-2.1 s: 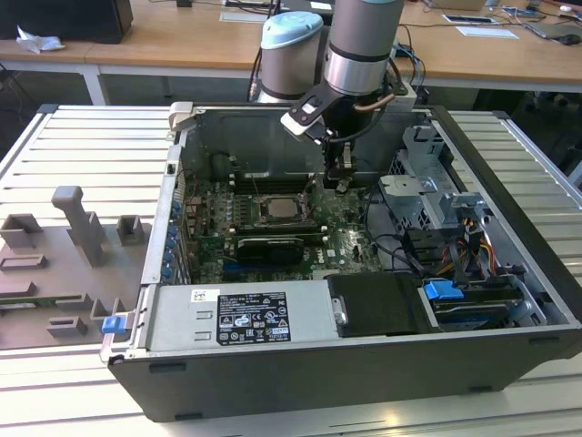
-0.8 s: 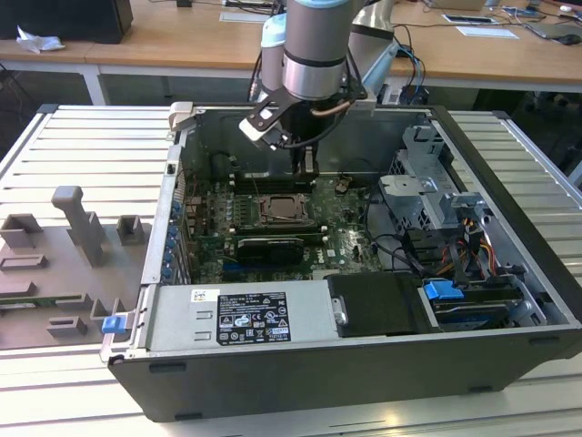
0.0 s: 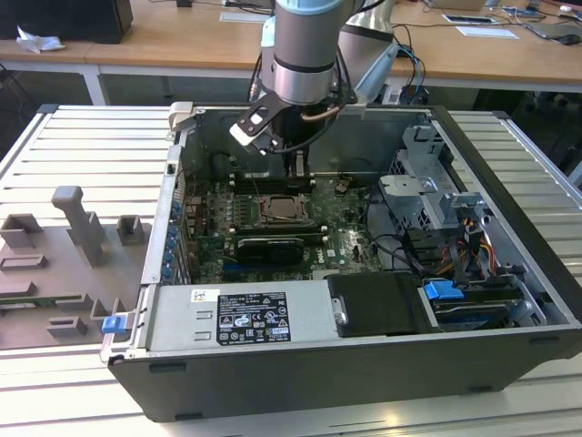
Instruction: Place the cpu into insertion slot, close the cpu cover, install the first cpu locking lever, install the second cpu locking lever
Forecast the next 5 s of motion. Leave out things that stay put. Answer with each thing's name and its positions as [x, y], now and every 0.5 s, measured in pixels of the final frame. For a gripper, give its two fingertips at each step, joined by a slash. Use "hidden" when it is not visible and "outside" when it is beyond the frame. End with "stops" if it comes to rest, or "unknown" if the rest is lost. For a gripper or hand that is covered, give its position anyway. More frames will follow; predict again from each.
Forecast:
gripper: [291, 195]/[291, 195] [289, 196]/[289, 196] [282, 196]/[282, 196] [280, 196]/[280, 196] [278, 192]/[278, 192] [270, 184]/[270, 184] stops

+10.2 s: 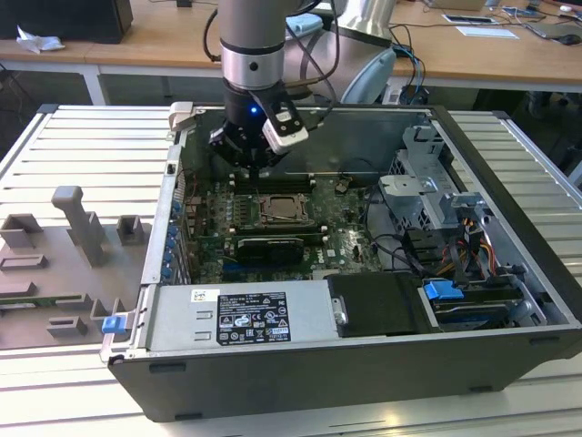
first cpu locking lever: [256, 187] [256, 187] [256, 187] [256, 187] [260, 187] [271, 187] [277, 188] stops
gripper: [251, 185]/[251, 185] [245, 182]/[245, 182] [242, 179]/[242, 179] [242, 175]/[241, 175] [248, 175]/[248, 175] [269, 175]/[268, 175] [276, 173]/[276, 173] [276, 172]/[276, 172] [277, 176]/[277, 176] [280, 179]/[279, 179] [282, 180]/[282, 180]

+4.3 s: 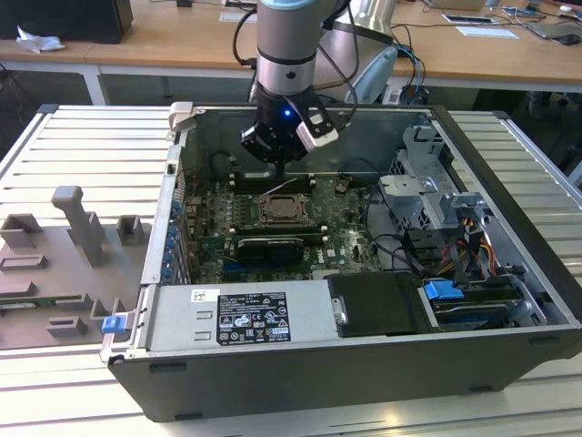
gripper: [279, 178]/[279, 178] [280, 180]/[280, 180] [283, 180]/[283, 181] [285, 182]/[284, 182] [290, 185]/[290, 185] [291, 189]/[290, 189] stops

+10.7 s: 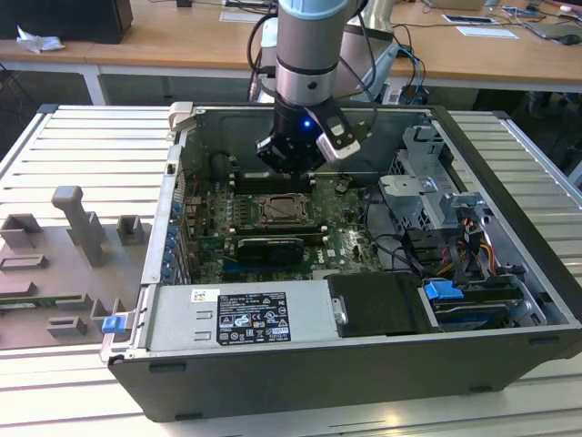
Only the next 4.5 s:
second cpu locking lever: [286, 212] [286, 212] [286, 212] [286, 212] [286, 212] [285, 215] [283, 220] stops
gripper: [294, 188]/[294, 188] [295, 195]/[295, 195] [296, 202]/[296, 202] [296, 210]/[296, 210] [295, 213]/[295, 213] [286, 216]/[285, 216] [273, 220]/[273, 220] [269, 225]/[268, 225] [267, 223]/[267, 223] [263, 225]/[263, 225]

